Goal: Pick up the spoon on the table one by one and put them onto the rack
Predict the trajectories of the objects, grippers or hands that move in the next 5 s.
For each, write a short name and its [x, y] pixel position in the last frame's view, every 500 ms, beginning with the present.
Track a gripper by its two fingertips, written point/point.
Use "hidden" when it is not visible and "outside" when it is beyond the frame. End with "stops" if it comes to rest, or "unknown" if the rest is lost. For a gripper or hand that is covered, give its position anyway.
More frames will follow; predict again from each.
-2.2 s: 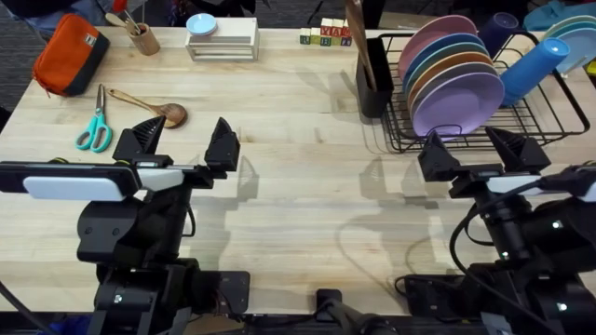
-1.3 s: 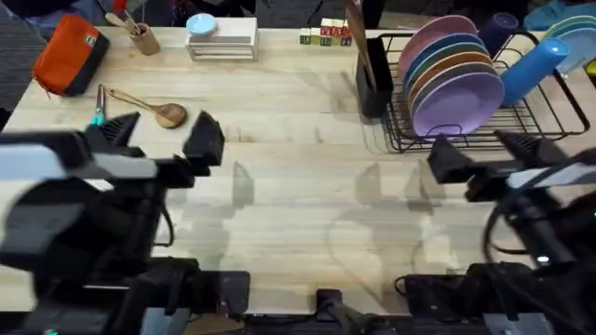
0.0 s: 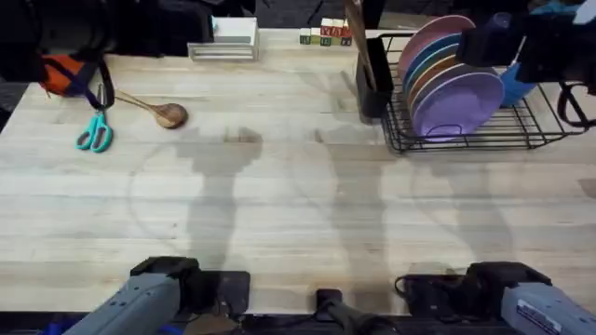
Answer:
robot's left gripper: [123, 22]/[191, 26] [93, 24]/[162, 45] [76, 45]/[134, 70] [85, 63]/[134, 93] [87, 66]/[128, 105] [115, 77]/[140, 116] [121, 75]/[141, 112] [133, 84]/[147, 120] [136, 90]/[148, 124] [137, 84]/[152, 118] [133, 72]/[153, 105]
robot's right gripper: [469, 38]/[530, 38] [469, 38]/[530, 38] [469, 39]/[530, 38] [469, 39]/[530, 39] [469, 39]/[530, 38] [469, 39]/[530, 39] [469, 39]/[530, 39] [467, 39]/[528, 38] [467, 39]/[527, 38] [467, 39]/[527, 39] [460, 43]/[518, 43]

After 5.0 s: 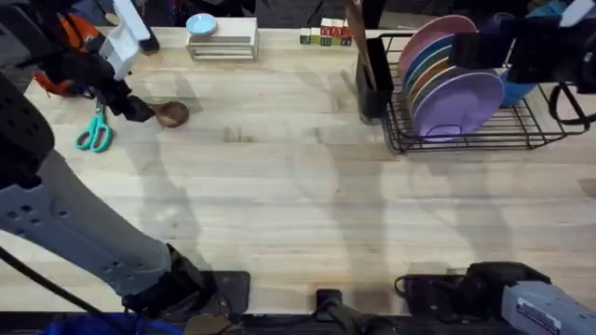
wooden spoon: [154, 108] [154, 107] [154, 107] [154, 107] [154, 107] [154, 107] [155, 107] [161, 104] stops
robot's left gripper: [133, 72]/[153, 105] [134, 75]/[154, 106] [137, 87]/[153, 117] [140, 89]/[156, 117] [141, 92]/[157, 119] [142, 93]/[158, 119] [144, 94]/[161, 118] [152, 93]/[168, 114] [164, 98]/[170, 106] [169, 101]/[170, 103] [170, 102]/[171, 103]

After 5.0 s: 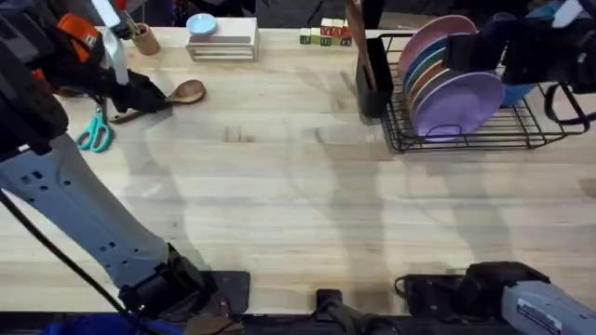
wooden spoon: [164, 100] [175, 88] [186, 75] [197, 62] [256, 36] [312, 37] [353, 30] [391, 14] [420, 8] [432, 20] [439, 34]
robot's left gripper: [170, 102]/[171, 103] [176, 102]/[176, 103] [186, 106]/[186, 106] [200, 62]/[200, 62] [245, 22]/[245, 22] [307, 35]/[307, 35] [354, 37]/[354, 37] [388, 9]/[388, 9] outside [440, 23]/[440, 23] [450, 42]/[450, 43]
robot's right gripper: [453, 44]/[512, 41] [453, 44]/[512, 40] [453, 45]/[512, 40] [453, 45]/[512, 40] [461, 40]/[524, 32] [478, 31]/[547, 23] [488, 27]/[562, 18] stops

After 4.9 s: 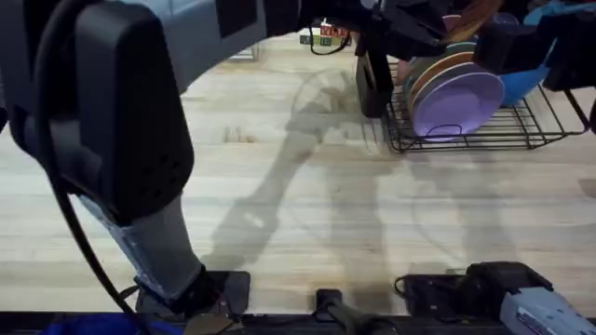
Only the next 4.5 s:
wooden spoon: [439, 33] [439, 36] [436, 33] [435, 36] [433, 39] [427, 47] [419, 56] [411, 65] stops
robot's left gripper: [450, 41]/[450, 41] [450, 42]/[450, 42] [435, 32]/[435, 32] [424, 26]/[424, 26] [430, 44]/[430, 44] [412, 70]/[412, 70] [406, 74]/[408, 81] [403, 67]/[412, 93] [402, 69]/[411, 94] [405, 35]/[419, 65]
robot's right gripper: [489, 28]/[563, 19] [489, 29]/[564, 18] [501, 37]/[579, 28] [509, 39]/[588, 32] [509, 39]/[588, 31] [511, 34]/[591, 26] stops

